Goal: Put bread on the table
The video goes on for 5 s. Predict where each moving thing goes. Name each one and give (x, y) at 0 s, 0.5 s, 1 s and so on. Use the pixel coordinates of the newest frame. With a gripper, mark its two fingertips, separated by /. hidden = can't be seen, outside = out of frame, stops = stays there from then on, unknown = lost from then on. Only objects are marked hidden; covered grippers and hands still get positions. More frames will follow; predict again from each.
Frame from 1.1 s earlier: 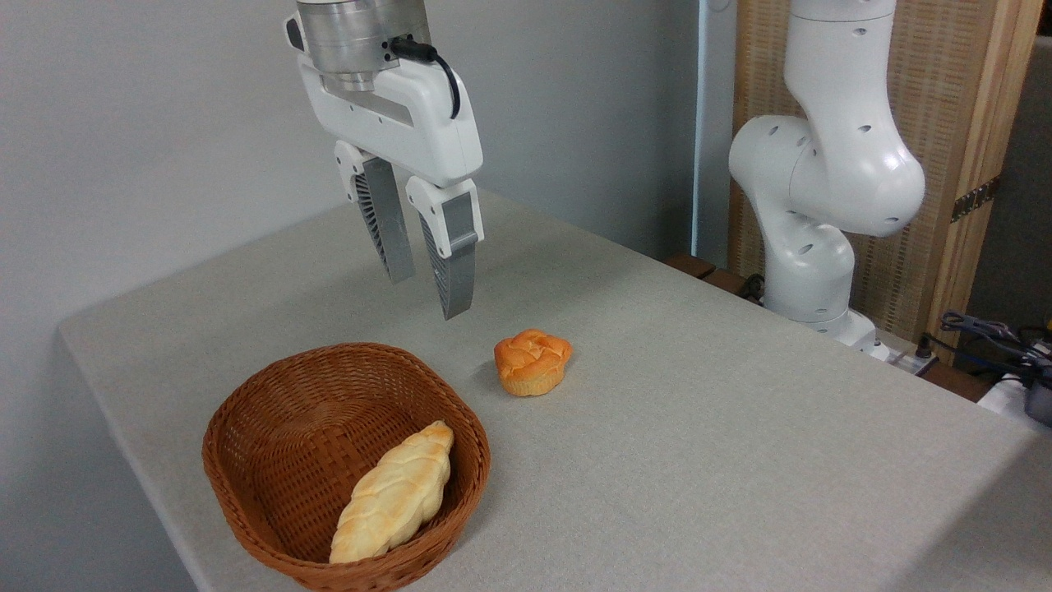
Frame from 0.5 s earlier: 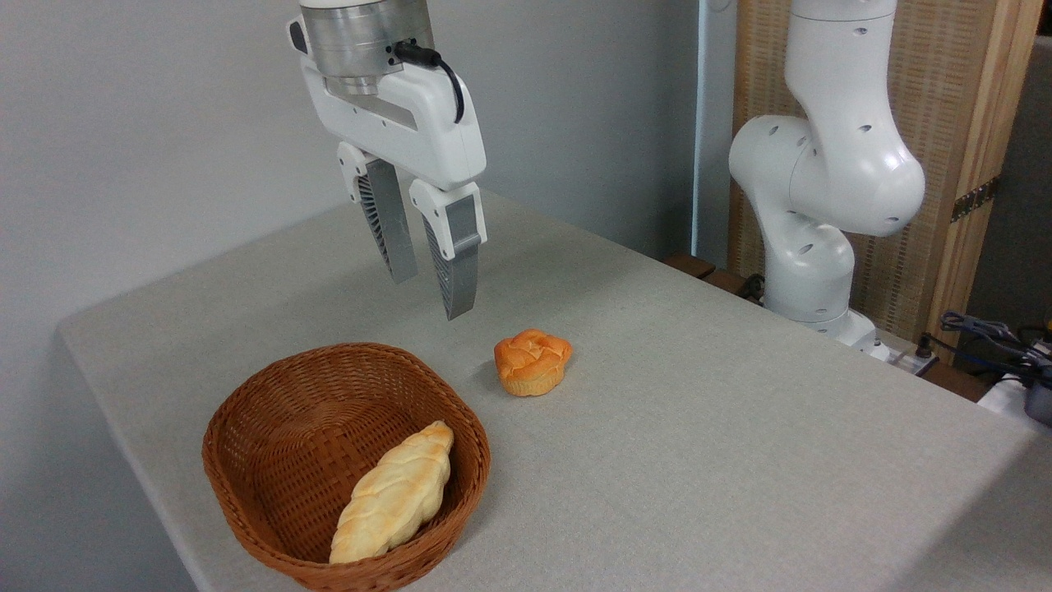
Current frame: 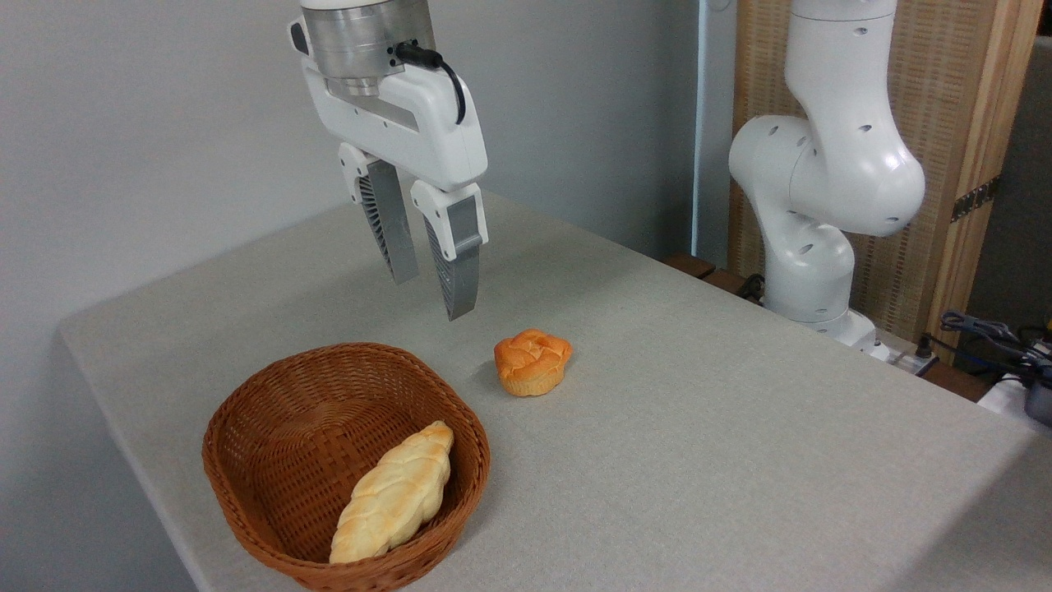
long braided bread loaf: (394, 493) (394, 493) (394, 493) (394, 493) (393, 495) (389, 497) (382, 499) (377, 499) (373, 489) (373, 461) (373, 433)
robot gripper: (404, 283)/(455, 319) (381, 303)/(431, 343) (357, 324)/(408, 367) (370, 396)/(422, 442) (385, 449)/(439, 496) (385, 474)/(437, 519) (387, 478)/(434, 517) (390, 480)/(426, 512) (390, 471)/(418, 495) (388, 442)/(411, 463) (386, 414)/(404, 431)

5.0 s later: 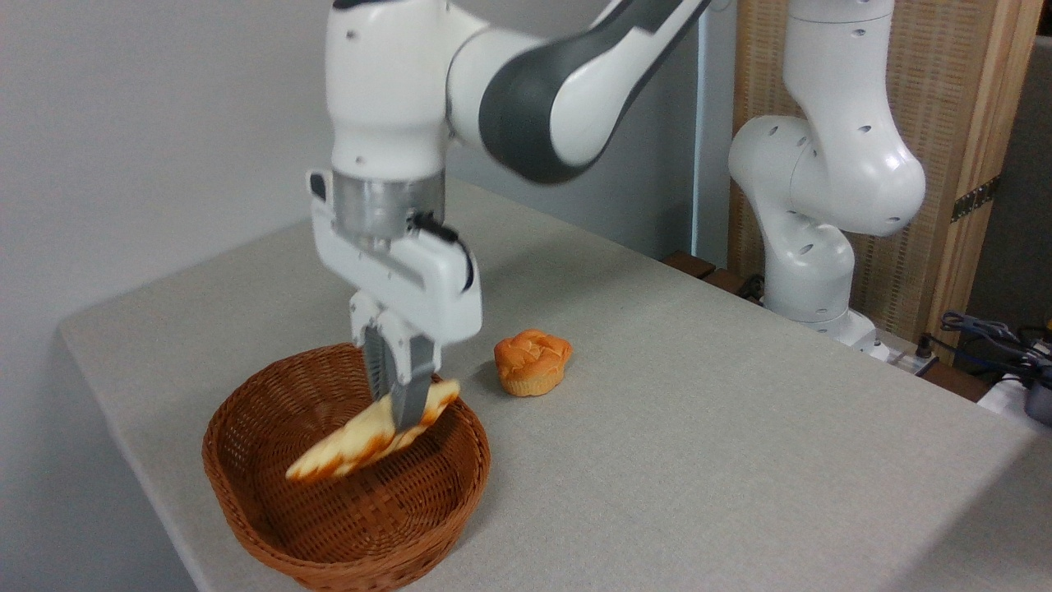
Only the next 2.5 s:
long braided bread loaf: (373, 433) (441, 411) (509, 389) (569, 383) (571, 428) (565, 442)
robot gripper: (386, 414)/(404, 431) (451, 393)/(472, 410) (517, 371)/(539, 390) (564, 350)/(597, 377) (548, 336)/(597, 380) (497, 311)/(558, 349)

